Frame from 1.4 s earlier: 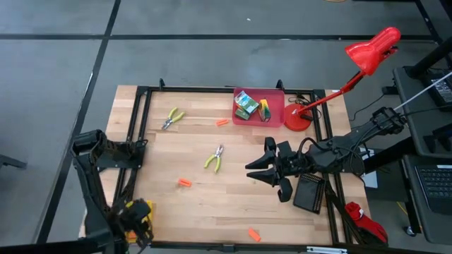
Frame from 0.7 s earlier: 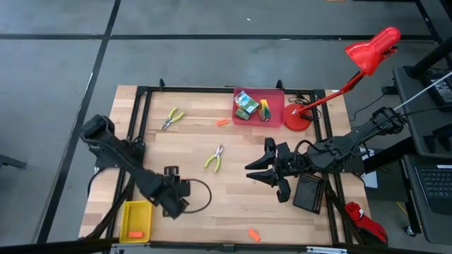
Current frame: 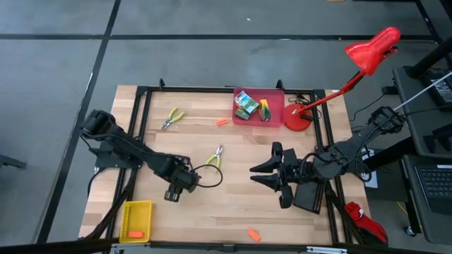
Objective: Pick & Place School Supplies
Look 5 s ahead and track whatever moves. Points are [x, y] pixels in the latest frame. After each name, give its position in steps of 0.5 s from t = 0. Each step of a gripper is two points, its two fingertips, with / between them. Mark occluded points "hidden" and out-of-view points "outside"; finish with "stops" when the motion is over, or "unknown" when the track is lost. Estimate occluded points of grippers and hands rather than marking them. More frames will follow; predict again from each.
robot's left gripper: [184, 178]/[181, 187] [188, 180]/[186, 188] [185, 181]/[185, 184] [178, 189]/[178, 192] [159, 207]/[160, 210] [140, 217]/[142, 221] [149, 216]/[153, 225] [193, 198]/[194, 204] [202, 194]/[202, 200] [195, 200]/[194, 206] [194, 195]/[193, 200]
robot's right gripper: [250, 178]/[250, 170] [252, 180]/[251, 173] [252, 182]/[252, 174] [252, 182]/[252, 174] [252, 182]/[252, 174] [253, 182]/[252, 174] [255, 188]/[254, 180] [274, 217]/[273, 210] [275, 241]/[276, 236] outside/[258, 253] [263, 243]/[266, 240]

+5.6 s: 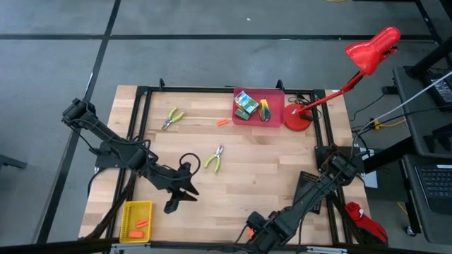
small orange eraser: [253, 234] [252, 234] [251, 234] [249, 233] [249, 233] [249, 234] [248, 234] [248, 234] [239, 225] hidden [226, 217]
robot's left gripper: [198, 195]/[197, 200] [197, 204]/[195, 209] [197, 205]/[195, 209] [197, 204]/[196, 208] [197, 204]/[196, 208] [192, 210]/[192, 212] [192, 212]/[191, 214] [191, 213]/[190, 215] [191, 213]/[190, 215] [190, 215]/[190, 217] [185, 214]/[184, 215]
robot's right gripper: [257, 240]/[260, 237] [254, 237]/[256, 233] [251, 236]/[253, 233] [249, 231]/[249, 231] [237, 209]/[237, 209] [248, 235]/[248, 235] [258, 241]/[258, 241] [258, 241]/[258, 241] [249, 233]/[249, 233] [227, 212]/[227, 212] [226, 205]/[226, 205]

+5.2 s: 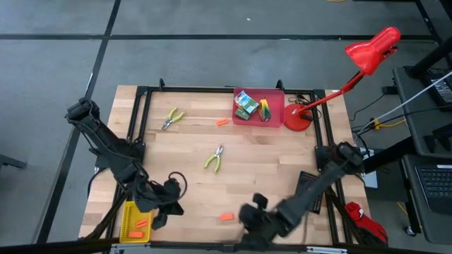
small orange eraser: [226, 217] [226, 217] [226, 217] [222, 212] [216, 205] [217, 205] [217, 205] [217, 205] [217, 204] [216, 201] [212, 202]
robot's left gripper: [183, 213]/[183, 214] [198, 216]/[197, 221] [194, 214]/[193, 219] [191, 215]/[190, 220] [190, 213]/[189, 218] [193, 203]/[192, 211] [209, 199]/[208, 209] [219, 200]/[218, 209] [217, 198]/[217, 206] [215, 200]/[215, 204] [204, 199]/[204, 203]
robot's right gripper: [238, 218]/[238, 217] [250, 226]/[250, 226] [235, 219]/[235, 219] [230, 217]/[230, 217] [210, 193]/[210, 193] [235, 200]/[235, 200] [246, 221]/[248, 216] [249, 225]/[252, 220] [250, 228]/[253, 222] [249, 226]/[252, 221] [247, 222]/[250, 217]

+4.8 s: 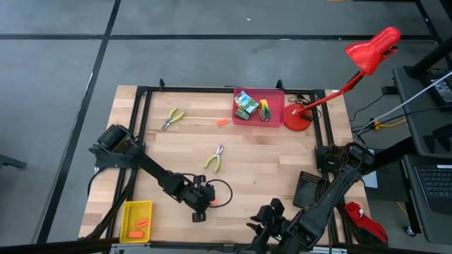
small orange eraser: [212, 202] hidden [146, 215] [135, 210] hidden [133, 210] stops
robot's left gripper: [211, 200]/[211, 204] [184, 205]/[184, 208] [147, 212]/[147, 216] [136, 205]/[138, 213] [170, 189]/[174, 198] [199, 157]/[203, 163] [209, 126]/[211, 134] [222, 118]/[223, 125] [223, 121]/[225, 127] [221, 125]/[222, 127] [206, 150]/[206, 152]
robot's right gripper: [248, 224]/[251, 218] [245, 218]/[248, 213] [244, 214]/[247, 209] [243, 214]/[246, 208] [242, 210]/[246, 206] [237, 195]/[241, 191] [237, 180]/[241, 176] [244, 179]/[248, 175] [248, 177]/[252, 174] [247, 176]/[251, 172] [251, 166]/[255, 162]

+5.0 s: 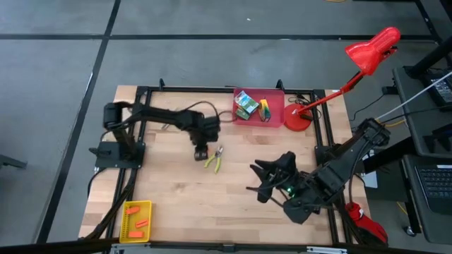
green-handled pliers: [172, 119] [172, 119] [172, 119] [172, 119] [172, 119] [172, 119] [172, 119] [172, 119] [174, 119] [177, 120] [190, 122]
robot's left gripper: [206, 150]/[206, 152] [177, 182]/[178, 185] [144, 205]/[146, 208] [130, 215]/[133, 218] [143, 209]/[148, 215] [185, 168]/[190, 173] [187, 128]/[191, 131] [172, 113]/[178, 115] [171, 112]/[176, 115] [173, 114]/[176, 116] [189, 114]/[190, 115]
robot's right gripper: [251, 166]/[255, 162] [258, 154]/[262, 150] [258, 154]/[262, 150] [258, 155]/[262, 150] [256, 153]/[260, 148] [254, 153]/[258, 149] [252, 163]/[255, 157] [251, 165]/[254, 160] [251, 165]/[254, 160] [251, 166]/[253, 161] [252, 171]/[254, 165]

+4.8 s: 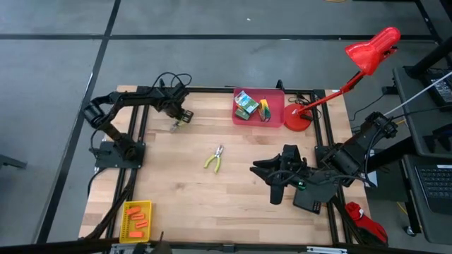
green-handled pliers: [179, 121] [207, 123] [216, 130] [216, 137] [216, 138] [216, 138] [216, 138] [216, 138] [215, 143] stops
robot's left gripper: [179, 116]/[180, 116] [211, 116]/[211, 116] [223, 127]/[222, 127] [222, 135]/[222, 134] [223, 134]/[223, 133] [223, 135]/[223, 135] stops
robot's right gripper: [251, 168]/[253, 163] [250, 165]/[253, 159] [243, 159]/[245, 153] [233, 151]/[235, 145] [224, 144]/[226, 139] [216, 138]/[219, 133] [215, 133]/[218, 129] [215, 131]/[218, 127] [215, 132]/[218, 128] [215, 133]/[217, 129] [215, 133]/[216, 132]

